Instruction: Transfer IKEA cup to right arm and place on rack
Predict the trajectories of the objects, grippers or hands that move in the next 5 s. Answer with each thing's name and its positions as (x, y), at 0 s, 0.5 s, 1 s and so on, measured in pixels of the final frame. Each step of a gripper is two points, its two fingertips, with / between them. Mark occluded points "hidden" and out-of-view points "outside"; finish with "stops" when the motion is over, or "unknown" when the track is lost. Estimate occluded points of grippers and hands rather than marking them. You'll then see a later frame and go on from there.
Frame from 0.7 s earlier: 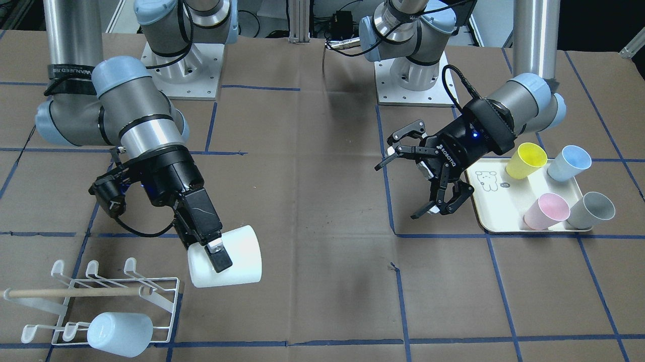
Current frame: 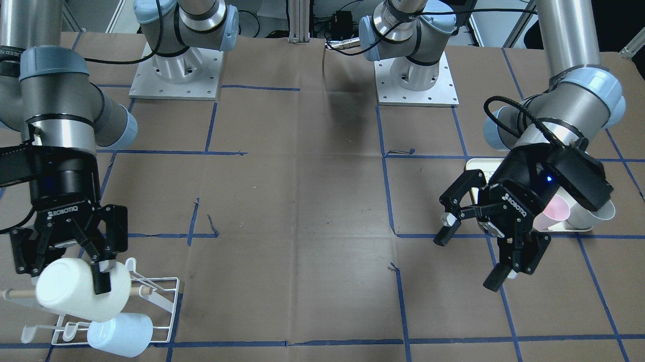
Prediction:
white cup: (83, 289) (54, 307) (25, 326) (2, 342) (18, 340) (35, 338) (47, 337) stops
robot's left gripper: (485, 286)/(439, 245) (499, 284)/(449, 271) (471, 203)/(424, 203) (468, 151)/(421, 153) (465, 144)/(419, 146) stops
robot's right gripper: (104, 292)/(58, 304) (8, 336)/outside outside outside (10, 349)/outside (31, 340)/outside (31, 337)/outside outside (34, 311)/outside (103, 230)/(42, 232) (196, 148)/(143, 148)

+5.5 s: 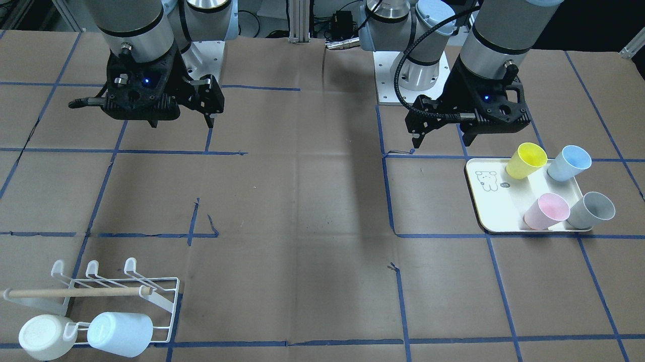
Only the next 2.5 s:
robot's right gripper: (209, 125)/(158, 124) (195, 108)/(145, 106) (190, 112)/(139, 110) (190, 116)/(139, 114) (190, 121)/(139, 118) (189, 123)/(138, 120)

